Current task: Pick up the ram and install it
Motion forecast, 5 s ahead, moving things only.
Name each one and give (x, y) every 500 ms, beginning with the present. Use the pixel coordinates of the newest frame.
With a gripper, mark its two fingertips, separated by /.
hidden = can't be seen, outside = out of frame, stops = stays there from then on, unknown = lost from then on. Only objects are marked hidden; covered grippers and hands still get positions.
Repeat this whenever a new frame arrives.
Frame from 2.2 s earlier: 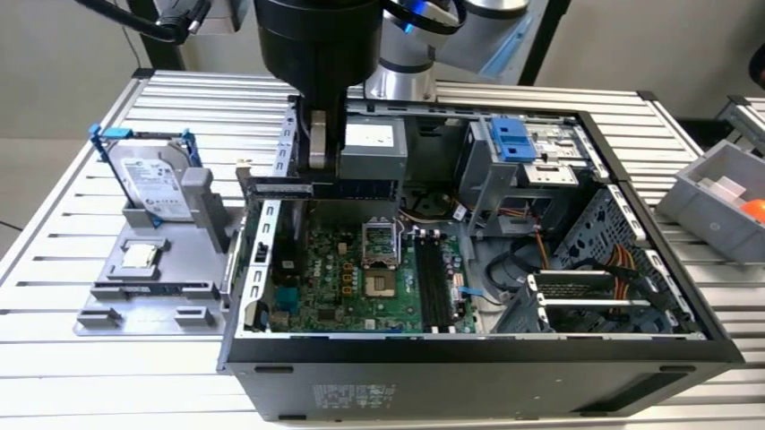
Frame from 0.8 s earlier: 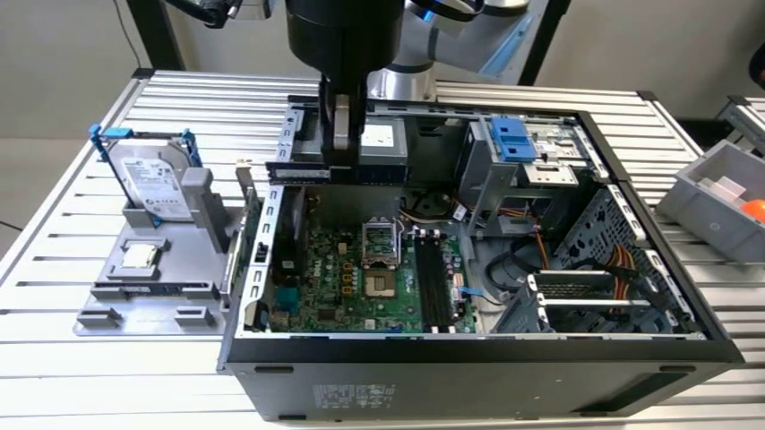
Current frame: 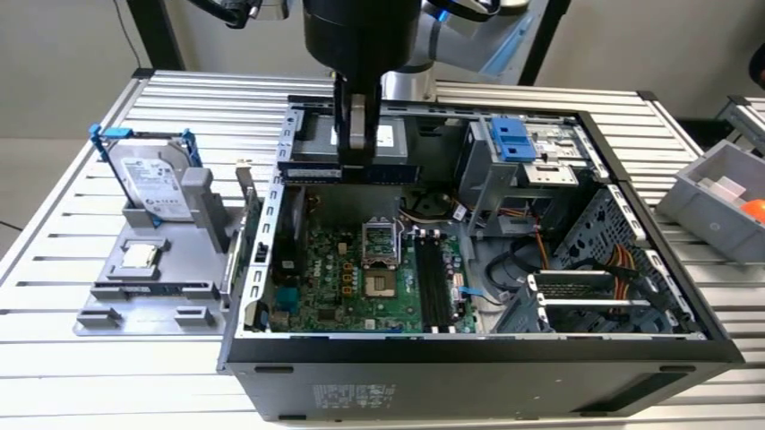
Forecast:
RAM stick: (349, 173) (358, 173) (367, 173) (372, 173) (375, 173) (379, 173) (386, 173) (395, 173) (406, 173) (416, 174) (427, 174)
gripper: (353, 175)/(353, 175) (362, 175)/(362, 175) (371, 175)/(371, 175) (376, 175)/(376, 175) (379, 175)/(379, 175) (381, 175)/(381, 175) (388, 175)/(388, 175) (397, 175)/(397, 175) (407, 175)/(407, 175) (417, 176)/(417, 176) (427, 176)/(427, 176)

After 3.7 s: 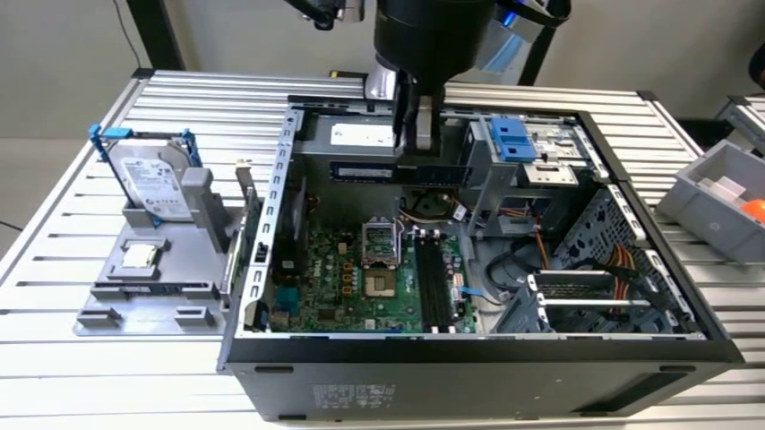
RAM stick: (399, 173) (410, 173) (420, 174) (431, 174) (442, 174) (451, 174) (459, 175) (466, 175) (471, 175) (479, 175) (487, 176)
gripper: (401, 175)/(401, 175) (411, 176)/(411, 176) (421, 176)/(421, 176) (431, 176)/(431, 176) (442, 176)/(442, 176) (452, 176)/(452, 176) (460, 176)/(460, 176) (466, 176)/(466, 176) (471, 177)/(471, 177) (476, 177)/(476, 177) (485, 178)/(485, 178)

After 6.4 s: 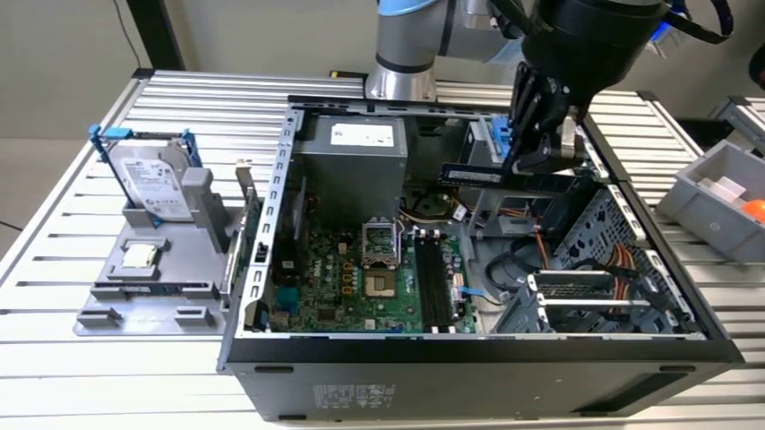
RAM stick: (509, 179) (512, 180) (516, 182) (521, 185) stops
gripper: (509, 181)/(509, 181) (513, 182)/(513, 182) (515, 183)/(515, 183) (521, 185)/(521, 185) stops

